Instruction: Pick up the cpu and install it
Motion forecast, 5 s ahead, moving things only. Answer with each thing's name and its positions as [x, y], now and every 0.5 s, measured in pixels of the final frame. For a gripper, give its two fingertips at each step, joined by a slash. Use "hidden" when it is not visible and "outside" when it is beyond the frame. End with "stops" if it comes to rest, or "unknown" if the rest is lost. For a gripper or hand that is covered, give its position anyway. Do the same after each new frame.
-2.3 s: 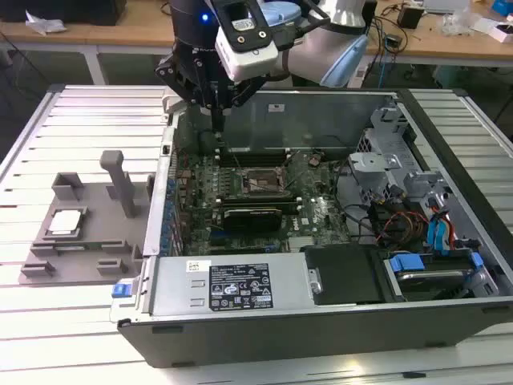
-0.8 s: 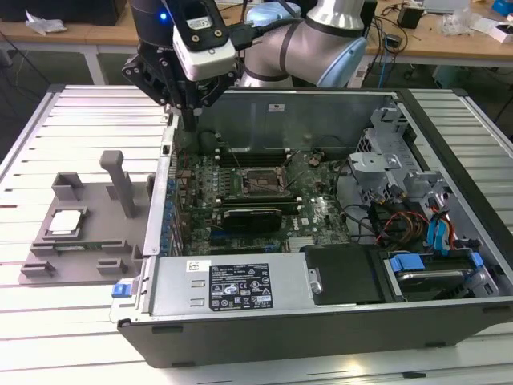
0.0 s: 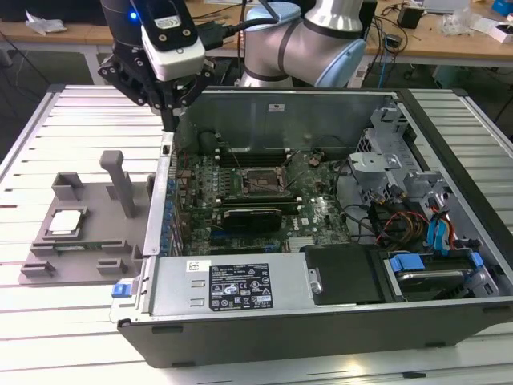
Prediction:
gripper: [176, 132]/[176, 132] [170, 132]/[170, 132] [162, 132]/[162, 132] [154, 132]/[154, 132] [147, 133]/[146, 132] [138, 133]/[138, 133] [130, 133]/[130, 133] [123, 133]/[122, 133] [115, 133]/[114, 133] [109, 133]/[109, 133] [103, 133]/[103, 133]

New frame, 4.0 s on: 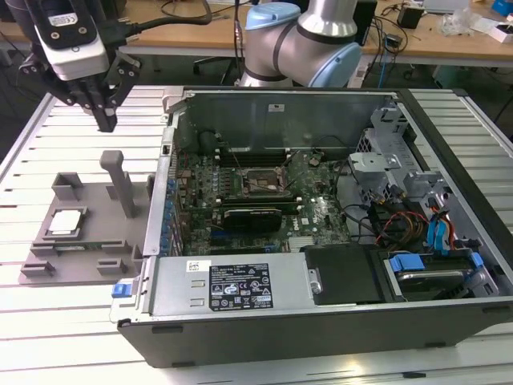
gripper: [115, 133]/[114, 133] [109, 133]/[109, 133] [103, 133]/[103, 133] [99, 133]/[98, 133] [92, 133]/[91, 133] [84, 133]/[84, 133] [78, 133]/[77, 133] [71, 133]/[71, 133] [64, 133]/[63, 133] [56, 133]/[55, 133] [48, 133]/[48, 133]

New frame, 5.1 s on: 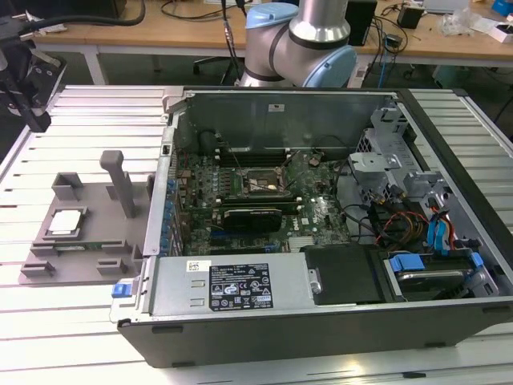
gripper: [46, 133]/[46, 133] [40, 133]/[40, 133] [33, 133]/[33, 133] [25, 133]/[25, 133] [18, 133]/[17, 133] [12, 133]/[11, 133] [6, 133]/[5, 133] outside stops

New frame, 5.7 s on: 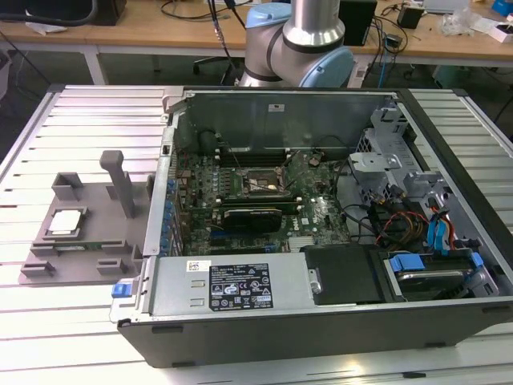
gripper: [4, 133]/outside [15, 132]/outside [15, 138]/outside [16, 138]/outside [16, 139]/outside [18, 141]/outside [19, 143]/outside [20, 145]/outside [22, 147]/outside [23, 149]/outside [24, 151]/outside

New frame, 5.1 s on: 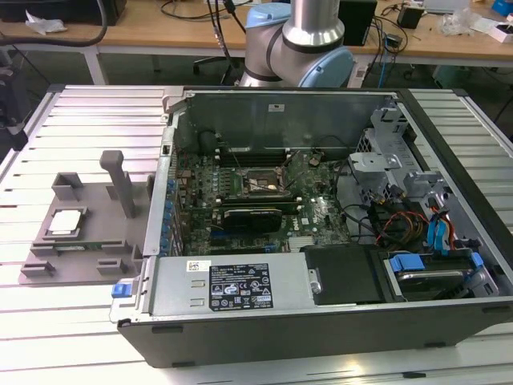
gripper: [24, 151]/outside [25, 153]/outside [27, 155]/outside [28, 157]/outside [29, 158]/outside [30, 160]/outside [31, 161]/outside [32, 163]/outside [33, 164]/outside stops

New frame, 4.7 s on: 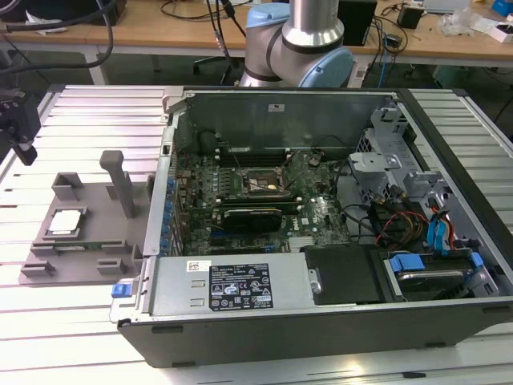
gripper: [34, 165]/outside [34, 167]/outside [35, 168]/outside [35, 168]/outside [36, 169]/outside [37, 170]/outside [37, 171]/outside [38, 172]/outside stops

